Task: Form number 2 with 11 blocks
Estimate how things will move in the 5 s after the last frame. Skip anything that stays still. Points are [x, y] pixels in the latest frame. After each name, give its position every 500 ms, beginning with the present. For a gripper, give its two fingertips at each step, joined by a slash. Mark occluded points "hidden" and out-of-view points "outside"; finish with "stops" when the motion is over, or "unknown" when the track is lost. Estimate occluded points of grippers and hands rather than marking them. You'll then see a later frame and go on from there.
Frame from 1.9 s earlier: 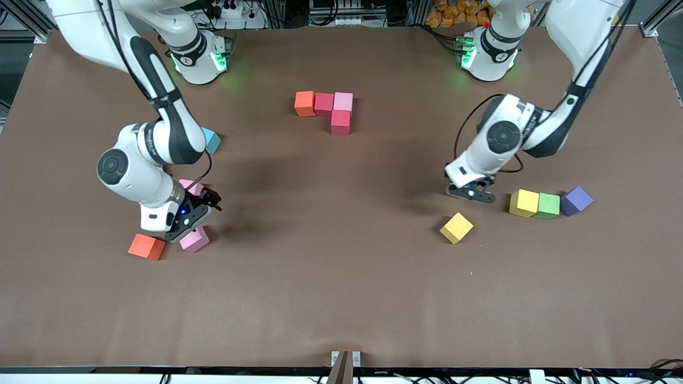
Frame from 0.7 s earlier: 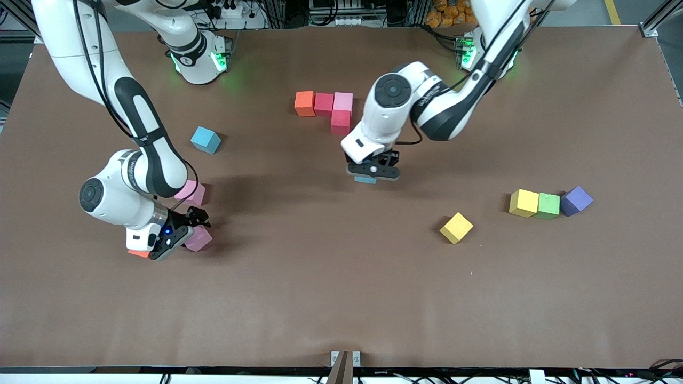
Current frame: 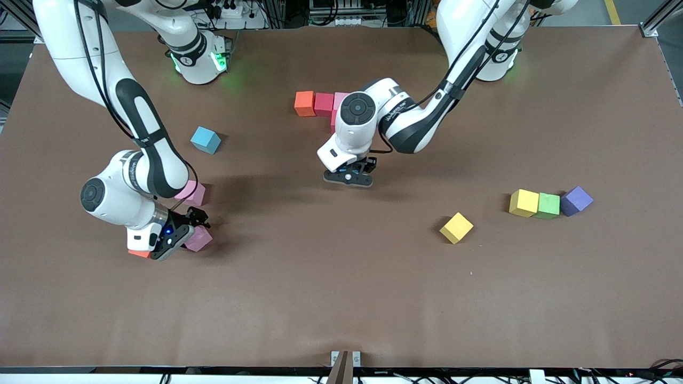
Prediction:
pink block: [197, 238] [198, 238] [200, 238] [206, 236] [220, 233] [228, 231] [231, 231] [236, 231] [240, 228] [243, 226] [247, 224]
robot's left gripper: [340, 170]/[357, 172] [334, 162]/[350, 163] [332, 158]/[348, 159] [328, 151]/[343, 152] [331, 150]/[346, 149] [330, 145]/[345, 145] [329, 143]/[345, 143] stops
robot's right gripper: [186, 245]/[207, 226] [188, 244]/[207, 227] [191, 243]/[205, 230] [197, 242]/[210, 230] [214, 238]/[225, 224] [222, 237]/[233, 222] [223, 238]/[233, 223] [230, 237]/[240, 221] [232, 236]/[242, 220] [238, 232]/[248, 217] [239, 230]/[250, 215]

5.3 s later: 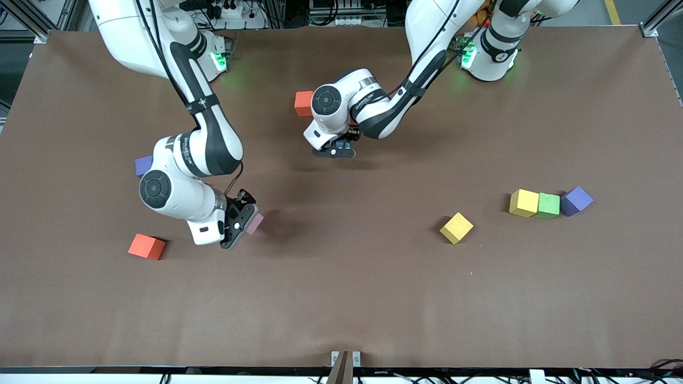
pink block: [250, 222] [253, 219] [257, 216] hidden hidden hidden [311, 165] [318, 152] [315, 149] [318, 144] [320, 141]
robot's left gripper: [332, 139]/[347, 140] [330, 140]/[348, 140] [321, 141]/[348, 141] [331, 150]/[359, 147] [370, 182]/[400, 174] [420, 210]/[451, 202] [459, 224]/[488, 214] [458, 226]/[487, 216] [454, 227]/[483, 217] stops
robot's right gripper: [244, 228]/[254, 212] [245, 225]/[256, 209] [250, 222]/[259, 206] [268, 213]/[276, 196] [289, 200]/[293, 183] [304, 186]/[306, 169] [309, 169]/[311, 153] [320, 156]/[321, 140] [317, 153]/[318, 138] [322, 147]/[322, 131] [323, 145]/[324, 130]

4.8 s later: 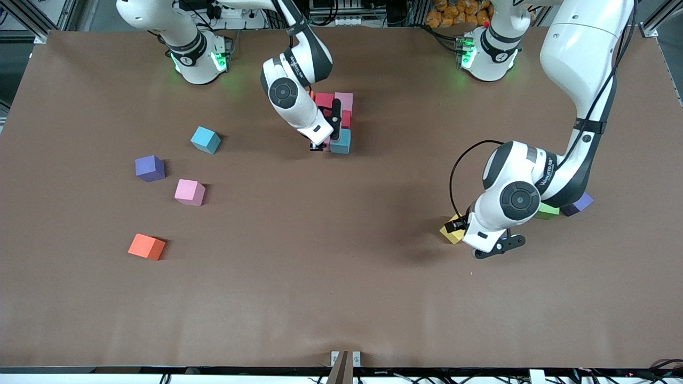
robot's right gripper: [324, 145]/[324, 129] [323, 146]/[324, 130] [323, 147]/[324, 131] [323, 147]/[325, 132] [322, 151]/[324, 126] [321, 148]/[324, 123] [318, 146]/[321, 120] [303, 159]/[308, 132] [235, 193]/[249, 166] [173, 201]/[193, 181] [156, 194]/[178, 184]

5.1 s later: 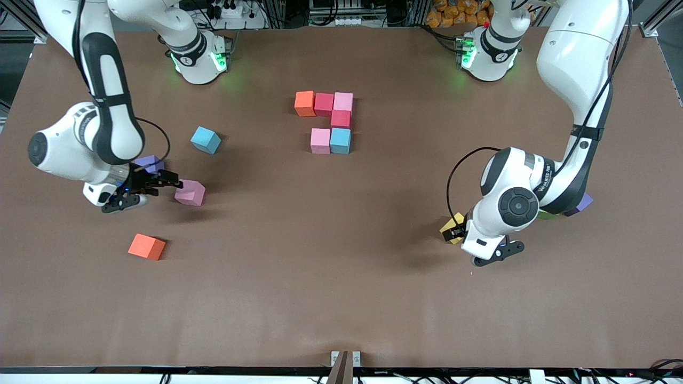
pink block: [190, 192] [190, 192] [190, 192] [190, 192] [190, 192] [190, 192] [194, 194] [195, 195] [216, 194] [246, 182] [279, 170]
robot's left gripper: [451, 235]/[480, 224] [451, 235]/[479, 224] [451, 235]/[479, 224] [451, 235]/[479, 224] [450, 235]/[479, 224] [450, 235]/[479, 224] [449, 236]/[477, 224] [450, 238]/[474, 223] [448, 237]/[472, 222] [446, 237]/[469, 222] [449, 235]/[464, 225]
robot's right gripper: [159, 192]/[182, 185] [173, 192]/[196, 192] [180, 191]/[203, 194] [176, 184]/[200, 189] [177, 181]/[201, 187] [180, 185]/[203, 191] [184, 188]/[202, 191] [187, 191]/[201, 191] [204, 192]/[218, 187] [233, 183]/[244, 171] [270, 169]/[275, 155]

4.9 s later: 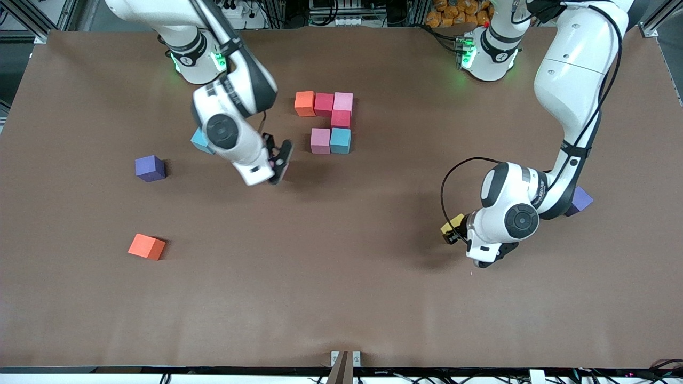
pink block: [277, 171] [289, 165] [292, 156] [297, 146] [300, 142] stops
robot's right gripper: [265, 171]/[271, 156] [282, 168]/[284, 153] [285, 162]/[286, 148] [295, 149]/[296, 135] [297, 145]/[298, 131] [297, 146]/[298, 133] [297, 146]/[297, 132] [297, 148]/[298, 131] [297, 150]/[298, 128] stops

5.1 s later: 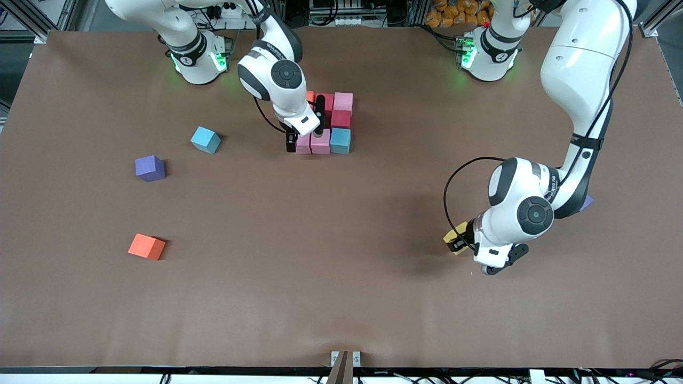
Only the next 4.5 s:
yellow block: [460, 238] [460, 238] [460, 239] [459, 239] [457, 238] [454, 237] [425, 228] [393, 218] hidden hidden
robot's left gripper: [453, 244]/[468, 234] [453, 245]/[469, 235] [453, 245]/[468, 235] [452, 245]/[468, 235] [449, 244]/[465, 234] [449, 243]/[465, 234] [411, 230]/[429, 224] [370, 211]/[389, 210] [335, 200]/[353, 201] [323, 193]/[341, 195]
robot's right gripper: [292, 148]/[294, 123] [283, 149]/[287, 124] [240, 173]/[253, 148] [176, 198]/[196, 174] [137, 222]/[158, 196] [139, 246]/[154, 219] [140, 257]/[153, 229] stops

